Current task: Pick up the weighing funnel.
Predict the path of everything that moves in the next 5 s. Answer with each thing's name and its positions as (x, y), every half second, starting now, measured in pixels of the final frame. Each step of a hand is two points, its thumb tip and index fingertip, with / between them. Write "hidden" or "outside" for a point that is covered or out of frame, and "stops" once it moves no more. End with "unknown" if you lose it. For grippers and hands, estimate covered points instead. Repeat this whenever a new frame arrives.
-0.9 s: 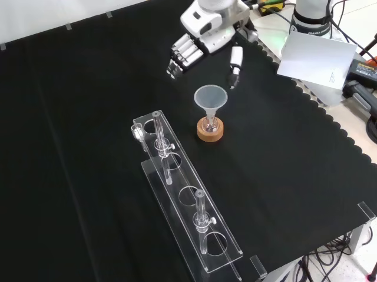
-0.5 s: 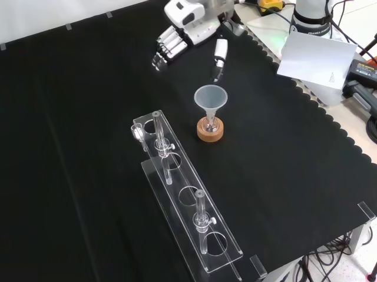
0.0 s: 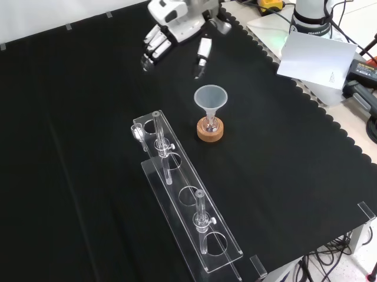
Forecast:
white five-fingered robot hand: (196, 78)/(146, 70) (173, 75)/(127, 67) (164, 97)/(119, 95) (161, 113)/(118, 115) (159, 118)/(118, 120) (158, 123)/(118, 126) (156, 127)/(117, 131) (156, 129)/(118, 135) (155, 131)/(118, 137) (154, 131)/(124, 136) (154, 130)/(130, 135)

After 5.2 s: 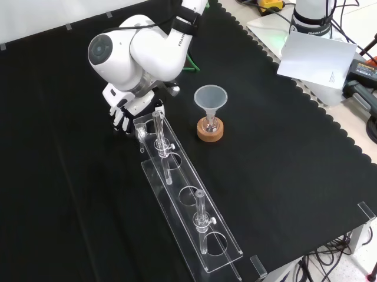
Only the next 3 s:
small glass weighing funnel: (141, 135) (141, 135) (142, 134) (143, 133) (144, 127) (141, 115) (140, 108)
white five-fingered robot hand: (154, 129)/(131, 135) (153, 130)/(130, 136) (152, 131)/(130, 138) (150, 133)/(133, 137) (149, 129)/(133, 130) (148, 118)/(131, 118) (147, 112)/(130, 110)

